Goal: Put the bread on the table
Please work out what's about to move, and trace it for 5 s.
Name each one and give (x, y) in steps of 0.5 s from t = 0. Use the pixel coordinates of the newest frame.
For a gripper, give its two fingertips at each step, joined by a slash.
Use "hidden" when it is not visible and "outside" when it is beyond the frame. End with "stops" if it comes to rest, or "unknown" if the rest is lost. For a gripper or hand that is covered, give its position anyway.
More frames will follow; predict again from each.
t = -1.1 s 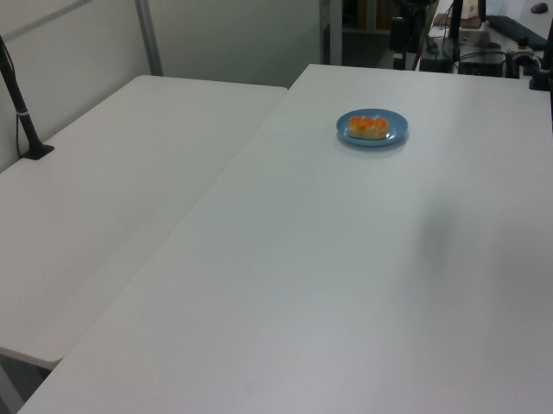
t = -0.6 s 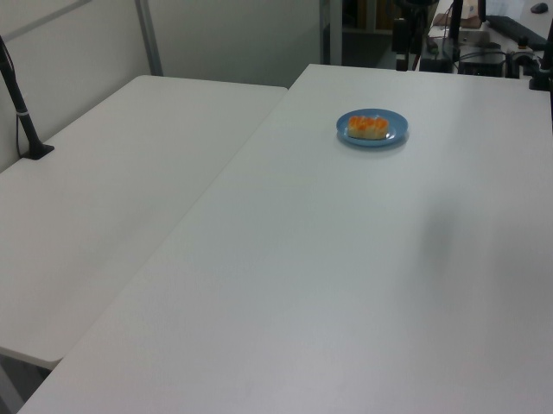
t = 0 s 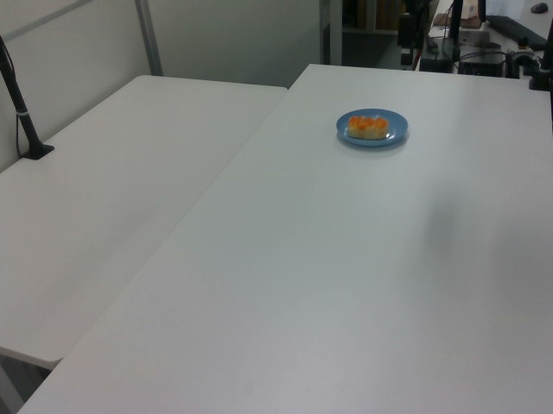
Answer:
orange-topped bread: (368, 128) (368, 128) (368, 128) (368, 128) (367, 127) (365, 126) (364, 125) (364, 125) (362, 116) (353, 126) (337, 158)
gripper: (418, 50)/(407, 65) (410, 54)/(402, 69) (406, 80)/(397, 95) (391, 101)/(382, 116) (386, 113)/(377, 129) (383, 112)/(372, 127) (385, 108)/(374, 123) (377, 120)/(365, 135) (370, 124)/(366, 129) (360, 114)/(357, 119) (344, 158)/(340, 166)

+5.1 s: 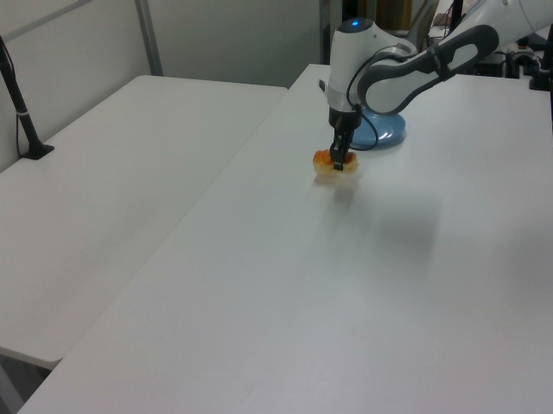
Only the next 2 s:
orange-topped bread: (335, 162) (337, 175) stops
gripper: (343, 161)/(339, 168) (345, 157)/(334, 178) (350, 129)/(340, 150) (401, 71)/(390, 93) (408, 64)/(397, 84)

